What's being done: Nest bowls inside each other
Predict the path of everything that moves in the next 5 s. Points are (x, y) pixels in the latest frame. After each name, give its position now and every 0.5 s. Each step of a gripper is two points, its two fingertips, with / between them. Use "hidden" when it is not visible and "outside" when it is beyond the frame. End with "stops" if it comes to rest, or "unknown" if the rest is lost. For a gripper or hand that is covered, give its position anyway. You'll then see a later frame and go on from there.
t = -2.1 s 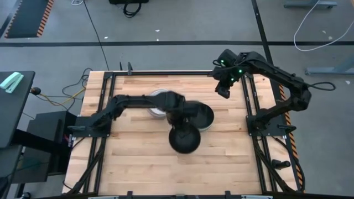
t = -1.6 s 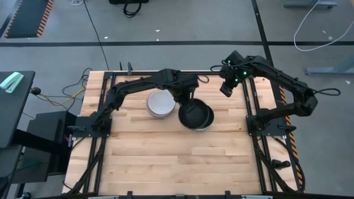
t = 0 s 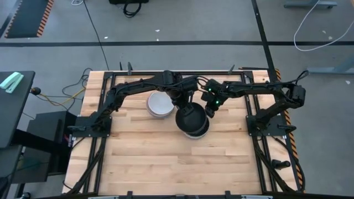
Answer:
black bowl: (191, 118) (188, 128) (187, 129) (188, 130) (188, 132) stops
black and pale green bowl stack: (195, 124) (189, 132) (188, 132) (188, 133) (188, 134) stops
robot's left gripper: (184, 108)/(184, 109) (181, 117)/(181, 117) (180, 118)/(180, 119) (180, 120)/(181, 121) (181, 120)/(183, 122) (180, 122)/(183, 126) (176, 130)/(178, 134) (171, 144)/(173, 148) (165, 157)/(167, 161) (163, 162)/(165, 166) (160, 166)/(163, 169)
robot's right gripper: (203, 115)/(203, 115) (199, 119)/(199, 119) (201, 109)/(201, 109) (200, 108)/(200, 108) (200, 108)/(200, 108) (200, 108)/(200, 108) (198, 108)/(199, 108) (198, 101)/(198, 100) (202, 97)/(202, 96) (197, 101)/(198, 98) (185, 101)/(185, 97)

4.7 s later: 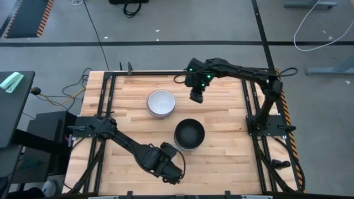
robot's left gripper: (163, 163)/(166, 166) (156, 172)/(159, 175) (147, 184)/(150, 185) (143, 180)/(145, 181) (140, 179)/(142, 179) (142, 179)/(143, 179) (143, 178)/(143, 178) (143, 177)/(144, 177) (144, 175)/(144, 175) stops
robot's right gripper: (190, 100)/(191, 96) (185, 104)/(184, 100) (179, 105)/(178, 101) (177, 111)/(177, 108) (170, 104)/(170, 102) (170, 111)/(170, 110) (171, 117)/(171, 116) (173, 116)/(173, 114) (177, 111)/(177, 109) (189, 103)/(189, 101) (196, 111)/(196, 109)

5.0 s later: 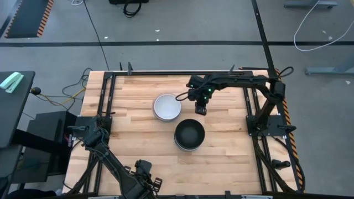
black bowl: (189, 134) (189, 135) (185, 143) (182, 150) stops
black and pale green bowl stack: (189, 135) (188, 137) (185, 145) (182, 151) stops
white and translucent bowl stack: (166, 107) (166, 107) (166, 107) (166, 107) (166, 107) (166, 107) (167, 107) (168, 108) (170, 106) (171, 104) (172, 102)
robot's right gripper: (196, 111)/(196, 109) (196, 122)/(196, 122) (191, 133)/(191, 133) (188, 139)/(188, 138) (188, 122)/(188, 121) (188, 113)/(188, 111) (175, 109)/(175, 106) (179, 116)/(178, 114) stops

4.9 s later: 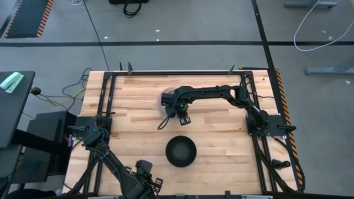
black bowl: (181, 151) (181, 151) (181, 151) (181, 151) (181, 151) (184, 150) (191, 146) (197, 143) stops
black and pale green bowl stack: (181, 152) (181, 152) (181, 152) (181, 152) (181, 152) (183, 151) (190, 148) (195, 145) stops
white and translucent bowl stack: (172, 102) (174, 99) (176, 97) (178, 97) (185, 106) (192, 116) (195, 114) (201, 112) (208, 119) (209, 124) (205, 132)
robot's left gripper: (145, 175)/(145, 175) (145, 175)/(145, 175) (144, 174)/(145, 174) (144, 171)/(145, 171) (147, 168)/(148, 169) (160, 168)/(160, 168) (167, 162)/(167, 162) (172, 154)/(172, 154) (163, 146)/(164, 147) (160, 126)/(161, 127) (166, 108)/(166, 108)
robot's right gripper: (180, 116)/(179, 112) (179, 114)/(179, 111) (180, 111)/(180, 110) (182, 111)/(182, 111) (191, 121)/(191, 120) (200, 132)/(200, 131) (202, 132)/(202, 131) (208, 127)/(208, 126) (215, 136)/(215, 136) (216, 142)/(215, 142) (214, 149)/(214, 148)

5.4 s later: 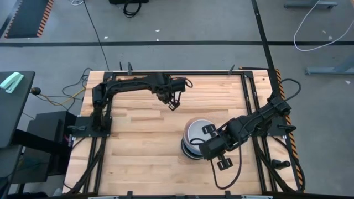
robot's left gripper: (166, 99)/(167, 100) (168, 96)/(168, 97) (168, 97)/(168, 97) (168, 97)/(168, 97) (168, 97)/(168, 97) (168, 87)/(168, 87) (169, 72)/(170, 73) (167, 71)/(167, 71) (155, 71)/(155, 71) (142, 82)/(142, 82) (130, 91)/(130, 91)
robot's right gripper: (210, 152)/(210, 151) (207, 150)/(206, 150) (206, 149)/(205, 148) (206, 149)/(205, 145) (206, 147)/(205, 143) (213, 127)/(212, 122) (241, 89)/(241, 85) (249, 84)/(249, 83) (249, 89)/(249, 89) (255, 88)/(255, 87) (266, 86)/(266, 85)

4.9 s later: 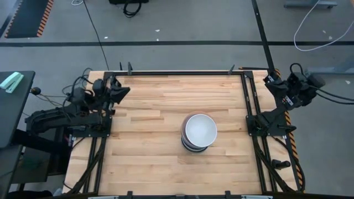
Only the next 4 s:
robot's left gripper: (130, 89)/(130, 89) (129, 93)/(129, 93) (128, 96)/(128, 97) (120, 99)/(120, 99) (126, 102)/(126, 102) (136, 107)/(136, 107) (141, 112)/(141, 112) (142, 115)/(142, 115) (142, 111)/(142, 113)
robot's right gripper: (265, 85)/(265, 85) (261, 96)/(261, 95) (255, 108)/(255, 107) (252, 111)/(252, 110) (245, 116)/(244, 115) (232, 123)/(232, 123) (228, 128)/(227, 128) (230, 139)/(230, 139) (229, 137)/(229, 137)

